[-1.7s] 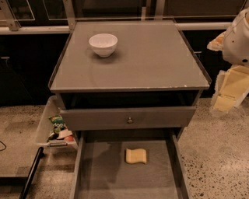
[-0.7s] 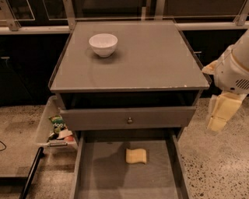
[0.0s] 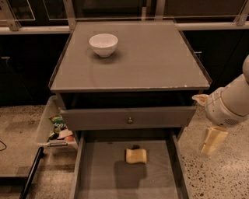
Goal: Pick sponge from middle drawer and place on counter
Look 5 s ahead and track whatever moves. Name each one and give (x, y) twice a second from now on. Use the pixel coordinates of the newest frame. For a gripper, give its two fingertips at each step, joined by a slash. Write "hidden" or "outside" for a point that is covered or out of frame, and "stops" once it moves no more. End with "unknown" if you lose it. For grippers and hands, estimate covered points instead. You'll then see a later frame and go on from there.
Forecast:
robot gripper: (192, 98)/(204, 153) (187, 105)/(196, 158) (183, 112)/(188, 162) (178, 119)/(180, 166) (174, 123)/(175, 169) (170, 127)/(170, 172) (162, 134)/(162, 175) (154, 141)/(154, 179) (150, 142)/(149, 180) (147, 143)/(146, 180) (144, 145)/(143, 177)

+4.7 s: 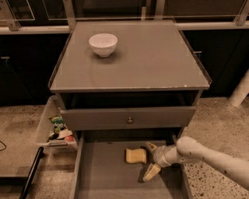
yellow sponge: (136, 156) (135, 157) (134, 158) (133, 159) (133, 159) (134, 159) (134, 159) (137, 155) (140, 153) (145, 150) (147, 147)
robot gripper: (146, 143)/(145, 180) (144, 146)/(142, 175) (141, 149)/(139, 171) (139, 152)/(137, 168) (139, 152)/(138, 166) (139, 152)/(138, 166) (139, 152)/(139, 166) (142, 148)/(142, 162) (146, 144)/(146, 161) (151, 140)/(152, 158) (153, 136)/(154, 155)

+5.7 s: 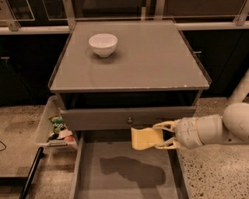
yellow sponge: (147, 138) (149, 114) (151, 86) (153, 77) (153, 74) (152, 68) (147, 58) (146, 55) (147, 54) (149, 55) (151, 56)
robot gripper: (153, 127)/(154, 147) (155, 101)/(158, 122) (156, 72)/(161, 94) (159, 63)/(163, 84) (160, 60)/(163, 81) (159, 55)/(161, 75) (153, 48)/(154, 65) (152, 46)/(152, 62) (153, 47)/(152, 61) (156, 48)/(155, 61) (159, 49)/(157, 61)

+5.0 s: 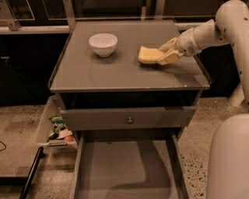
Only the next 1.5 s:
robot gripper: (159, 49)/(157, 61) (158, 49)/(157, 63) (158, 49)/(157, 66) (158, 49)/(157, 67)

